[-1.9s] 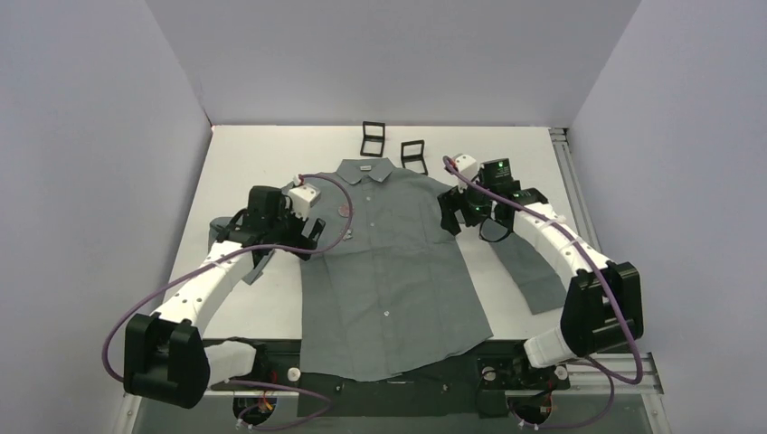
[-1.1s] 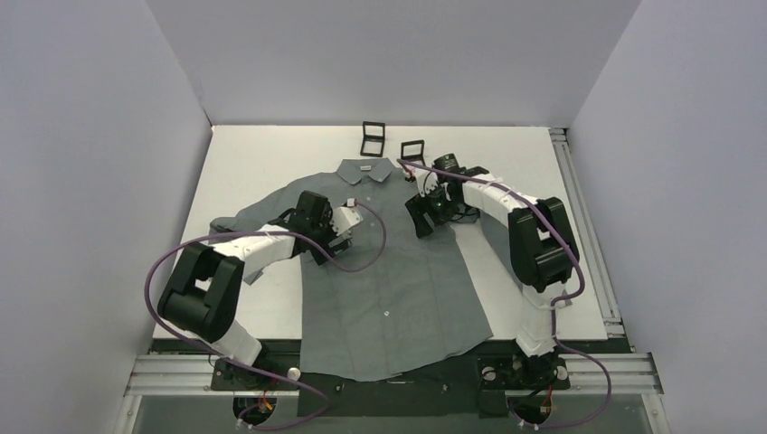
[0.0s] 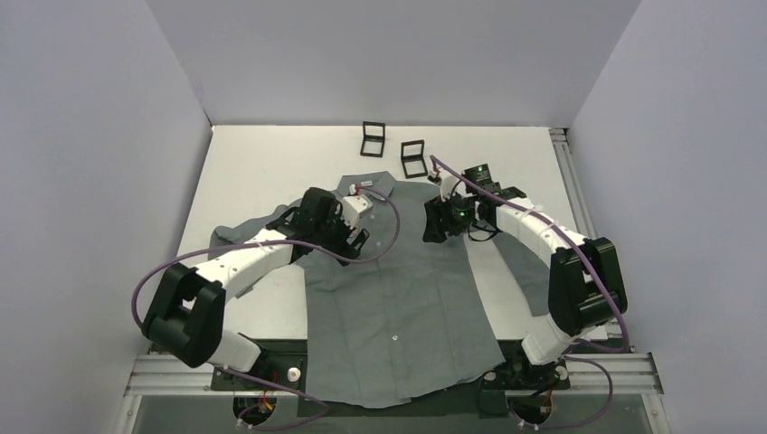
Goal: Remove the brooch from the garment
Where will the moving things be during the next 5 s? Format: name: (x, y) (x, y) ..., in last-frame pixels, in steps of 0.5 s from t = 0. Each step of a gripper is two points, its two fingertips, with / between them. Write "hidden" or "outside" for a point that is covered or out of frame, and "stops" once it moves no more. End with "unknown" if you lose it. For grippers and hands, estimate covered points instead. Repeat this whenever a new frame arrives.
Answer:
robot's left gripper: (339, 233)/(358, 254) (333, 242)/(354, 258) (339, 245)/(358, 259) (347, 246)/(359, 255) (349, 249)/(358, 257) (356, 257)/(364, 263) (361, 262)/(366, 264) (362, 272)/(364, 272) (363, 278)/(364, 278) stops
robot's right gripper: (425, 239)/(438, 230) (425, 235)/(440, 227) (425, 232)/(440, 224) (425, 232)/(439, 224) (424, 231)/(439, 223) (421, 232)/(434, 222) (399, 257)/(405, 241) (383, 266)/(385, 248) (370, 274)/(370, 259) (367, 281)/(366, 272) (366, 282)/(364, 275)

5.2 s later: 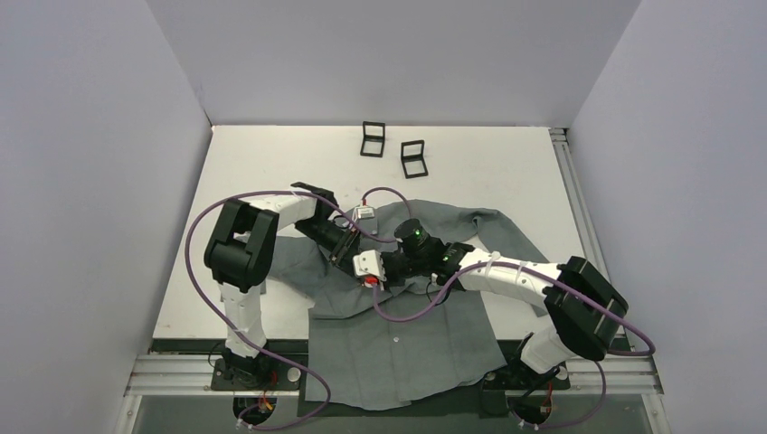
gold brooch: hidden (363, 267) (367, 269) (366, 256) (366, 255) (367, 253) (367, 252) (368, 254) (369, 255) stops
robot's left gripper: (365, 280)/(367, 281) (342, 253)/(349, 254) (333, 241)/(349, 254) (356, 252)/(366, 263) (359, 252)/(368, 262) (360, 251)/(369, 258) (360, 249)/(369, 257) (363, 251)/(368, 255) (357, 248)/(365, 255) (354, 242)/(361, 250) (362, 252)/(366, 257)
robot's right gripper: (366, 281)/(365, 277) (370, 268)/(370, 265) (372, 271)/(373, 269) (368, 260)/(369, 259) stops

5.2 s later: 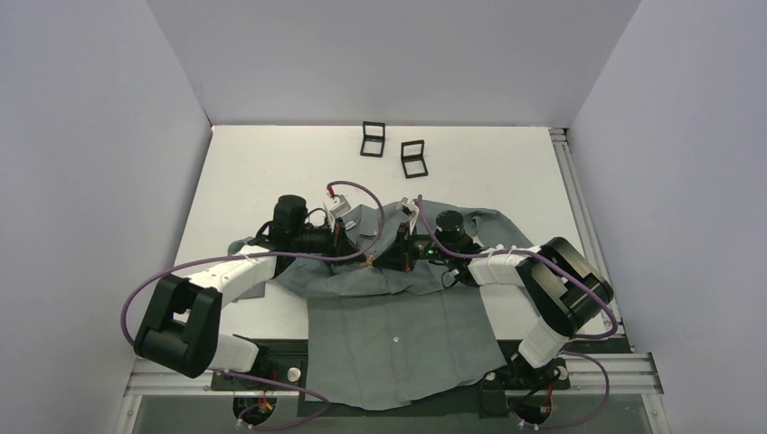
gold brooch: (368, 261) (359, 254) (347, 246) (335, 238) (345, 237) (366, 240) stops
robot's left gripper: (366, 257)/(366, 258) (357, 255)/(358, 256) (345, 241)/(346, 242) (326, 234)/(328, 235) (344, 233)/(345, 234) (363, 232)/(364, 233) (365, 238)/(366, 239) stops
robot's right gripper: (372, 263)/(373, 262) (376, 261)/(383, 251) (392, 262)/(401, 245) (401, 267)/(410, 249) (397, 250)/(408, 231) (386, 256)/(395, 229) (376, 263)/(384, 236) (371, 258)/(378, 232) (369, 253)/(373, 234) (370, 246)/(372, 235) (369, 242)/(370, 236)

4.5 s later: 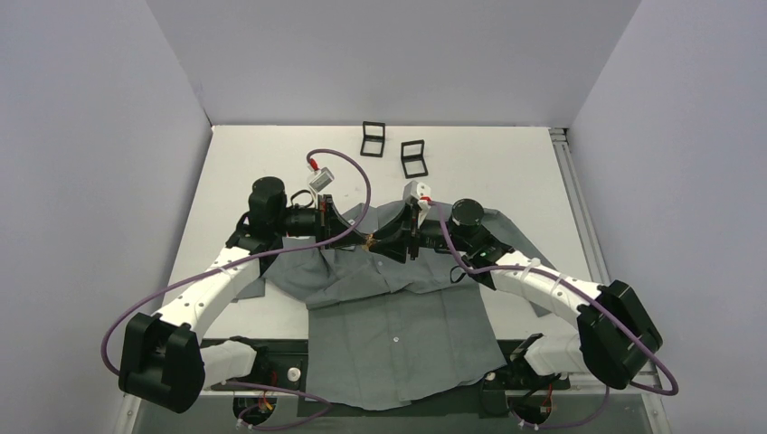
robot's right gripper: (370, 246)/(372, 235) (369, 241)/(370, 236) (370, 235)/(370, 232) (369, 240)/(370, 237) (370, 233)/(370, 231) (369, 230)/(369, 228) (367, 233)/(367, 231) (369, 242)/(369, 236) stops

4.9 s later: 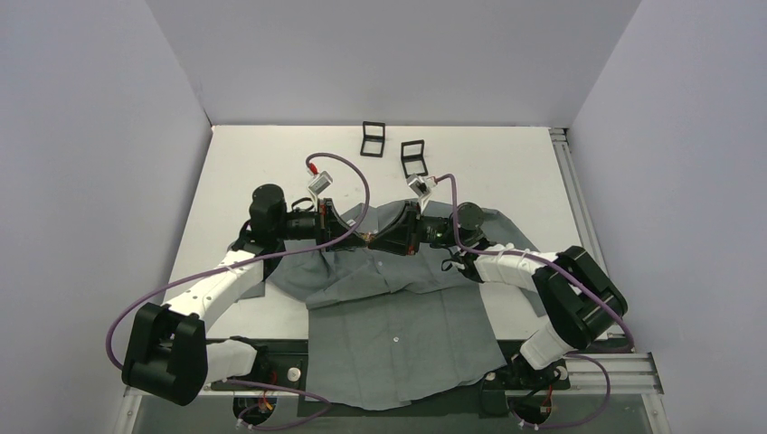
robot's left gripper: (367, 242)/(367, 242) (366, 242)/(367, 242) (366, 239)/(366, 240) (364, 236)/(365, 237) (364, 236)/(365, 237) (360, 233)/(364, 242) (314, 200)/(330, 206) (280, 195)/(301, 196) (280, 193)/(301, 194) stops
robot's right gripper: (368, 243)/(368, 241) (368, 242)/(368, 240) (373, 234)/(372, 230) (375, 231)/(374, 226) (372, 235)/(371, 233) (374, 234)/(374, 233) (411, 192)/(413, 190) (414, 164)/(415, 161) (417, 168)/(418, 166) (418, 164)/(419, 161) (422, 161)/(422, 159)

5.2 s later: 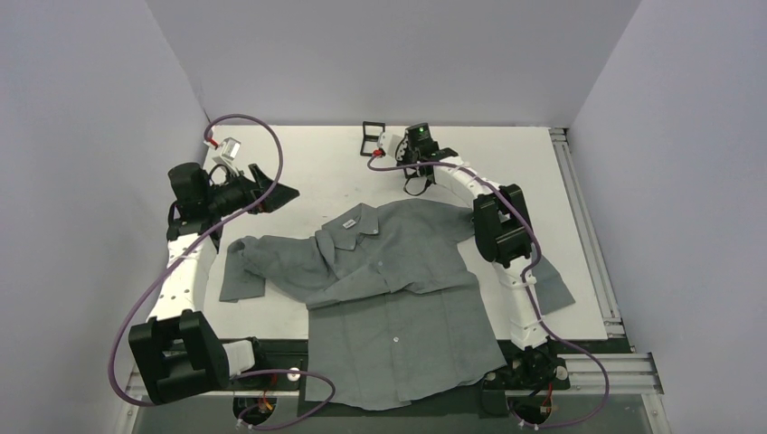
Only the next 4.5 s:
robot's left gripper: (280, 191)/(298, 190) (281, 194)/(298, 193) (281, 192)/(298, 192) (290, 200)/(308, 204) (361, 263)/(364, 272) (364, 294)/(365, 311) (342, 241)/(351, 253) (353, 267)/(362, 269) (358, 279)/(364, 279) (351, 276)/(362, 275)
robot's right gripper: (421, 158)/(422, 155) (419, 162)/(420, 159) (412, 175)/(417, 162) (395, 176)/(405, 158) (392, 232)/(402, 226) (376, 241)/(384, 238) (381, 267)/(388, 264) (389, 276)/(393, 275) stops

